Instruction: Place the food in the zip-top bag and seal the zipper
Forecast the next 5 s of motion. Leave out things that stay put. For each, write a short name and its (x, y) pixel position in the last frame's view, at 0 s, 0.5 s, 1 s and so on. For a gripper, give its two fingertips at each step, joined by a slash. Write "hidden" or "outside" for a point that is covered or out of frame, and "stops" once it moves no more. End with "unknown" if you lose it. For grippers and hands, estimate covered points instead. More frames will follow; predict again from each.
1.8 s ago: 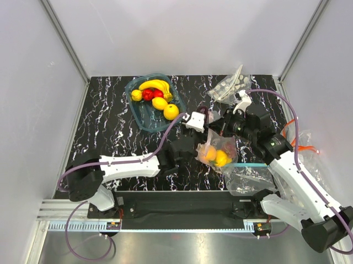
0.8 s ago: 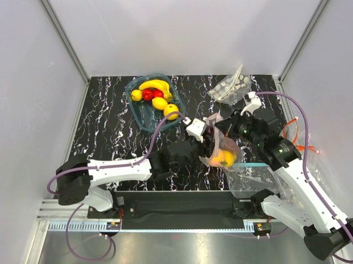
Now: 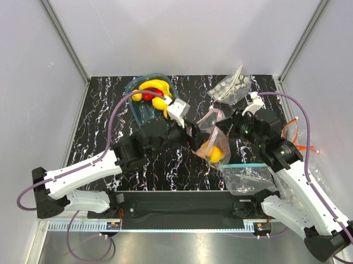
clear zip-top bag with pink zipper: (212, 140) (211, 139) (199, 134) (205, 134) (207, 135) (204, 136) (207, 136) stops
orange peach: (206, 150) (205, 150) (196, 146) (209, 145) (212, 144) (210, 144) (212, 143) stops
yellow lemon: (216, 155) (216, 155) (189, 148) (202, 155) (207, 158) stops
purple eggplant: hidden hidden (186, 135) (196, 148) (197, 152) (196, 151) (198, 151) stops
robot's left gripper: (193, 123)/(209, 133) (184, 131)/(195, 136) (198, 124)/(198, 124) (196, 123)/(197, 123) (191, 123)/(201, 128) (166, 113)/(183, 116) (149, 111)/(165, 109) (150, 110)/(167, 107) (158, 110)/(174, 107) (163, 113)/(175, 111) (159, 103)/(172, 101)
robot's right gripper: (217, 123)/(217, 123) (217, 123)/(217, 123) (215, 123)/(215, 123) (215, 123)/(215, 123) (219, 121)/(219, 121) (219, 121)/(219, 121) (223, 121)/(223, 121) (224, 121)/(224, 121) (224, 121)/(224, 121) stops

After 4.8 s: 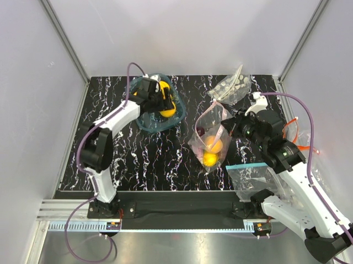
clear zip-top bag with pink zipper: (210, 136) (210, 136) (209, 136) (209, 136) (209, 136) (209, 136) (201, 129) (198, 128) (209, 149) (201, 150) (197, 143)
dark purple plum: (200, 132) (198, 132) (197, 132) (197, 133) (197, 134) (197, 134) (195, 135) (190, 134) (200, 152) (189, 150) (186, 139)
round yellow-orange citrus: (168, 109) (185, 111) (201, 113) (207, 119) (204, 126) (204, 128) (210, 128) (201, 127) (227, 150) (215, 151) (212, 148)
orange peach: (213, 144) (213, 144) (212, 144) (212, 144) (212, 144) (212, 144) (206, 144) (200, 138) (216, 158) (201, 157) (197, 152)
yellow lemon: (210, 158) (209, 158) (209, 158) (209, 158) (210, 158) (210, 158) (198, 155) (194, 154) (221, 175) (202, 174) (192, 163)
purple eggplant: (199, 151) (199, 152) (199, 152) (199, 152) (199, 152) (199, 152) (190, 150) (184, 148) (203, 166) (189, 167) (185, 160)
red grape bunch: hidden hidden hidden hidden hidden hidden hidden hidden (232, 164) (217, 165) (207, 161)
robot's left gripper: (161, 109)/(173, 107) (171, 101)/(183, 101) (192, 114)/(205, 118) (198, 117)/(213, 121) (188, 114)/(207, 121) (181, 115)/(199, 123) (193, 112)/(193, 112) (195, 117)/(195, 117) (185, 137)/(185, 137) (184, 132)/(184, 132) (188, 120)/(188, 120)
robot's right gripper: (222, 122)/(222, 122) (218, 122)/(218, 122) (217, 122)/(217, 122) (216, 123)/(216, 123) (217, 123)/(217, 123) (216, 123)/(216, 123) (213, 121)/(213, 121) (213, 115)/(213, 115) (196, 124)/(202, 126) (202, 114)/(209, 114) (208, 113)/(219, 111)

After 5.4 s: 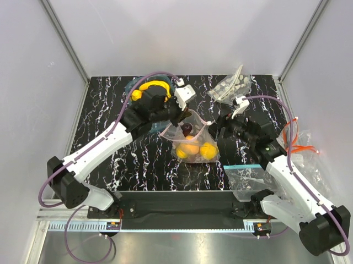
clear zip-top bag with pink zipper: (191, 139) (190, 138) (189, 138) (189, 138) (191, 139) (195, 142) (196, 143) (200, 145) stops
round yellow-orange citrus: (208, 151) (207, 150) (206, 150) (206, 150) (205, 151) (210, 153) (211, 154) (212, 158) stops
orange peach: (190, 145) (189, 145) (187, 146) (187, 146) (186, 147) (191, 151) (192, 152) stops
yellow lemon: (183, 151) (182, 151) (181, 150) (182, 150) (183, 151) (186, 153) (186, 154) (190, 154) stops
red grape bunch: (197, 157) (196, 157) (195, 156) (195, 157) (196, 158) (201, 161) (202, 161) (205, 165) stops
robot's left gripper: (191, 113)/(191, 113) (190, 112)/(190, 112) (190, 112)/(190, 112) (191, 114)/(191, 114) (185, 109)/(192, 121) (182, 100)/(194, 118) (203, 109)/(211, 131) (206, 119)/(207, 126) (207, 126)/(207, 126) (205, 128)/(205, 128) (203, 122)/(206, 133)
robot's right gripper: (204, 126)/(216, 120) (205, 131)/(212, 124) (203, 134)/(209, 128) (204, 132)/(204, 132) (208, 124)/(208, 124) (213, 128)/(213, 128) (216, 129)/(216, 129) (220, 131)/(220, 131) (219, 135)/(225, 130) (214, 132)/(219, 128) (216, 130)/(216, 130)

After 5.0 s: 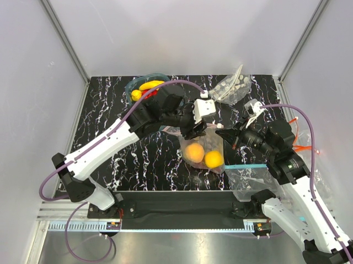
clear zip-top bag with pink zipper: (200, 146) (199, 145) (198, 145) (198, 145) (204, 146) (210, 144) (205, 135) (198, 127) (183, 121) (169, 115) (167, 114)
round yellow-orange citrus: (213, 160) (213, 160) (213, 160) (213, 160) (219, 160) (222, 157) (219, 149) (214, 141) (201, 134) (190, 128) (188, 128)
orange peach: (194, 153) (194, 153) (194, 153) (194, 153) (199, 154) (202, 151) (201, 147) (197, 142) (185, 137) (174, 131) (173, 130)
yellow lemon: (190, 155) (190, 155) (190, 155) (190, 155) (195, 156) (195, 156) (193, 153) (190, 151) (180, 149) (171, 147) (170, 146)
purple eggplant: hidden hidden hidden hidden hidden hidden hidden (183, 141) (171, 140) (160, 140) (159, 140)
red grape bunch: (205, 165) (205, 165) (205, 165) (205, 165) (208, 166) (210, 164) (209, 158) (207, 152) (196, 147) (188, 142) (187, 141)
robot's left gripper: (203, 121)/(206, 134) (213, 111)/(215, 123) (217, 122)/(218, 131) (219, 127)/(219, 129) (215, 126)/(216, 128) (198, 122)/(199, 123) (181, 121)/(182, 122) (161, 118)/(163, 119) (143, 110)/(144, 110) (112, 111)/(134, 109) (113, 131)/(133, 135)
robot's right gripper: (216, 130)/(216, 130) (215, 131)/(215, 131) (214, 132)/(214, 132) (214, 132)/(214, 132) (223, 130)/(223, 130) (233, 123)/(233, 123) (236, 113)/(236, 113) (221, 102)/(221, 102) (199, 90)/(199, 90) (195, 81)/(210, 83) (228, 118)/(245, 117)

